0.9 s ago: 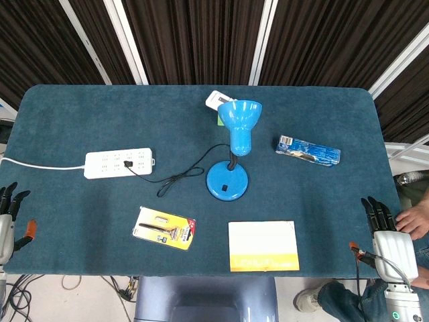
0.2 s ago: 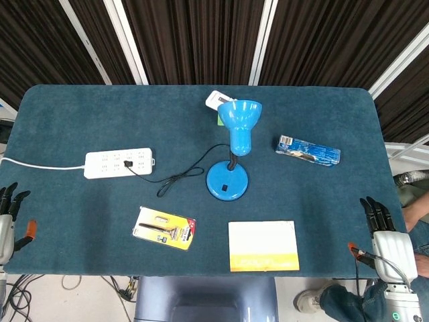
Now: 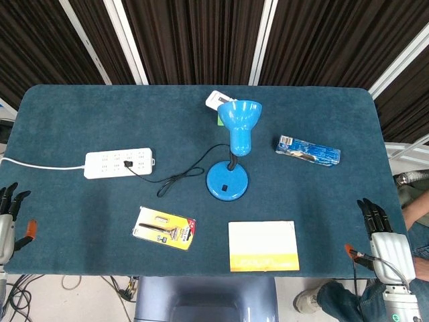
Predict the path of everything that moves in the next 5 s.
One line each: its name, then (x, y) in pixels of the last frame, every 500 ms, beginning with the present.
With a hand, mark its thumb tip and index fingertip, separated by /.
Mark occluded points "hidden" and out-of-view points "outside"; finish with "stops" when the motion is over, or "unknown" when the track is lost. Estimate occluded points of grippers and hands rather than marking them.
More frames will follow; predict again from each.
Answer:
right robot hand: (346, 245)/(357, 201) (327, 239)/(330, 193) (288, 226)/(282, 185) (253, 219)/(246, 183) (241, 217)/(233, 184) (237, 219)/(228, 185) (235, 220)/(225, 187) (234, 221)/(224, 188) (234, 221)/(224, 188) (234, 222)/(223, 189) (236, 220)/(226, 185)

